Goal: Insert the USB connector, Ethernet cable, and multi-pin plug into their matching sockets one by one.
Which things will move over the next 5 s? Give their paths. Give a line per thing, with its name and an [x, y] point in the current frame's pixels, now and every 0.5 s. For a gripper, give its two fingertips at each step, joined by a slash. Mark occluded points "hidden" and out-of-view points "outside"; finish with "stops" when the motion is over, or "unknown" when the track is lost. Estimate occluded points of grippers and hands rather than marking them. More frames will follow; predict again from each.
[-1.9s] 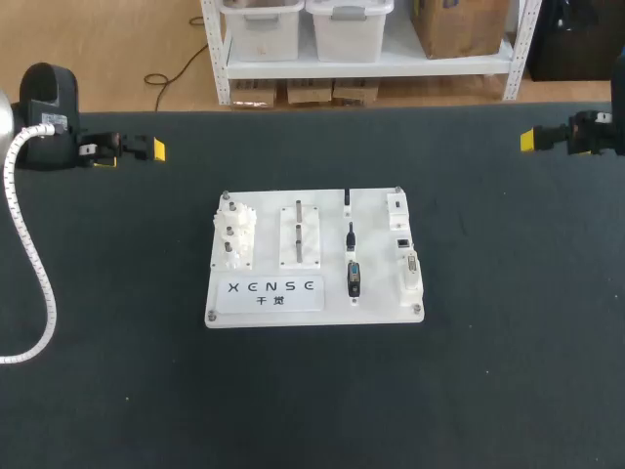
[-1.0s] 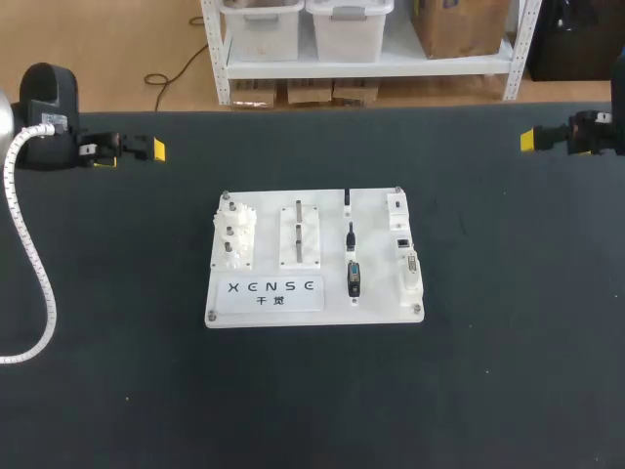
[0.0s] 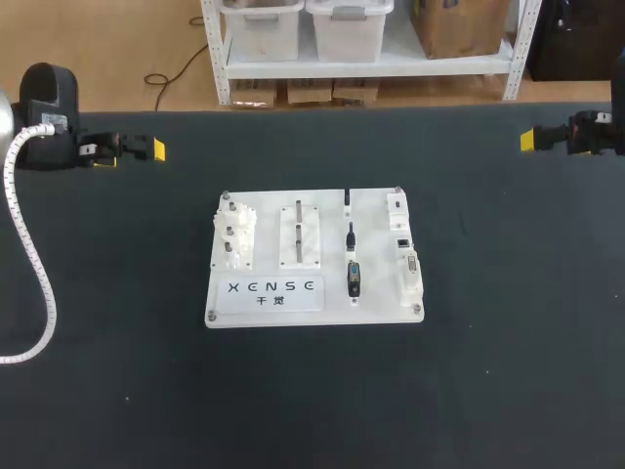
robot's right gripper: [525, 145]/[568, 149] [525, 145]/[568, 149] [525, 145]/[568, 149] [525, 145]/[568, 149] [525, 145]/[568, 149] [483, 135]/[526, 128] [373, 148]/[423, 145] [337, 160]/[394, 160] [331, 181]/[389, 181] [331, 197]/[388, 198] [324, 190]/[379, 191]

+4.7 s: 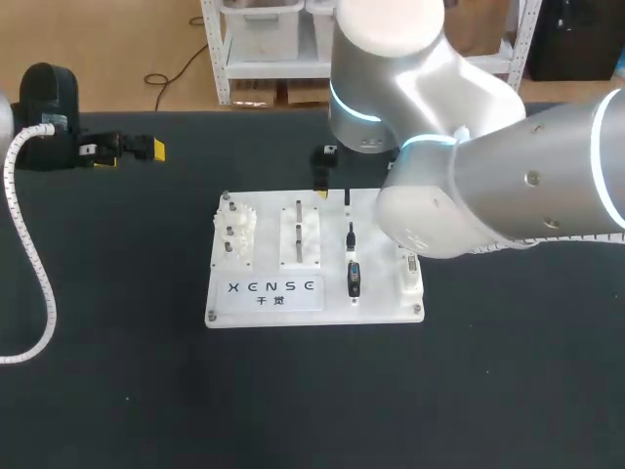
small black USB connector: [347, 197] [347, 197] [347, 197] [347, 197] [347, 197] [347, 197] [347, 197] [347, 197] [349, 194] [362, 180] [381, 184]
robot's right gripper: [330, 195]/[385, 196] [322, 189]/[377, 191] [322, 190]/[377, 191] [329, 193]/[384, 197] [329, 192]/[383, 199] [328, 197]/[383, 199] [339, 198]/[371, 199] [344, 199]/[360, 199] [347, 195]/[352, 195] [355, 175]/[360, 176] [394, 186]/[400, 186]

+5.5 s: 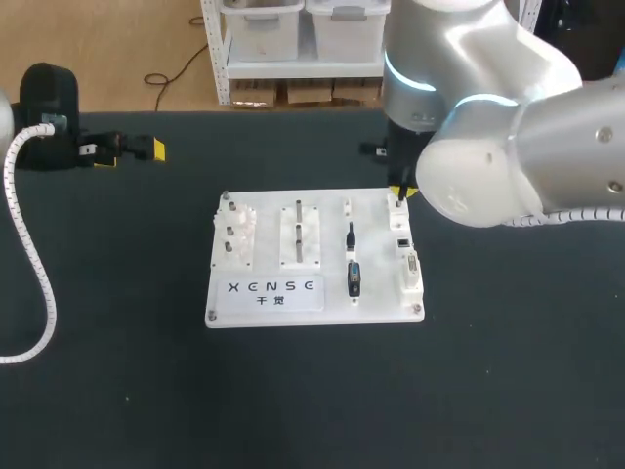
robot's right gripper: [403, 193]/[408, 194] [403, 196]/[408, 197] [401, 196]/[406, 196] [399, 195]/[404, 196] [401, 195]/[406, 196] [400, 194]/[405, 195] [401, 200]/[406, 200] [393, 199]/[409, 199] [349, 194]/[406, 197] [325, 231]/[383, 234] [335, 239]/[375, 242]

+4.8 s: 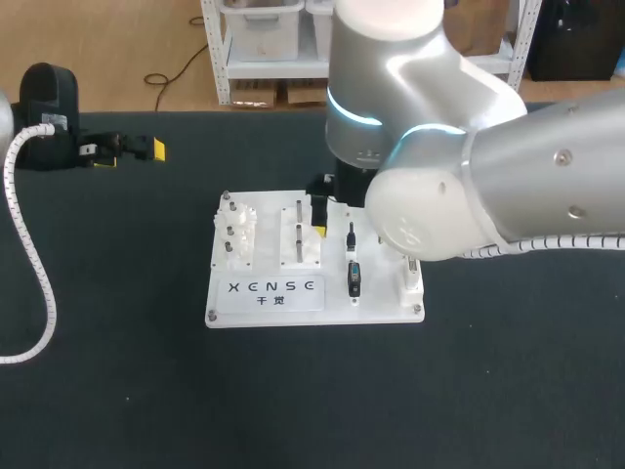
black Ethernet plug: [351, 237] [351, 237] [351, 236] [360, 228] [384, 222] [404, 228] [406, 232] [406, 232] [405, 234] [404, 234] hidden
robot's right gripper: [328, 235]/[381, 239] [345, 245]/[371, 246] [352, 244]/[360, 244] [351, 231]/[360, 231] [382, 229]/[391, 229] [401, 234]/[410, 234] [404, 236]/[413, 236] [405, 237]/[414, 238] [404, 241]/[413, 241] [367, 217]/[410, 217] [336, 248]/[398, 250]

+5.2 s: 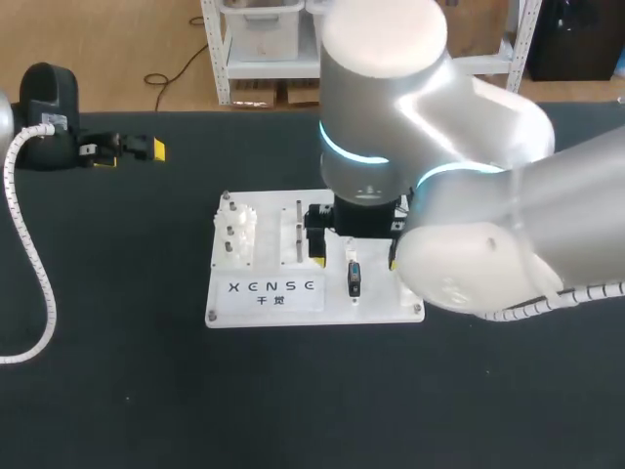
black and blue multi-pin plug: [353, 279] [353, 279] [353, 279] [353, 279] [354, 278] [357, 274] [369, 257] [405, 247] [415, 251] stops
robot's right gripper: [329, 263]/[392, 264] [321, 267]/[383, 271] [324, 275]/[386, 277] [336, 276]/[376, 277] [349, 281]/[361, 281] [353, 278]/[364, 278] [364, 259]/[375, 259] [400, 248]/[412, 249] [411, 251]/[422, 252] stops

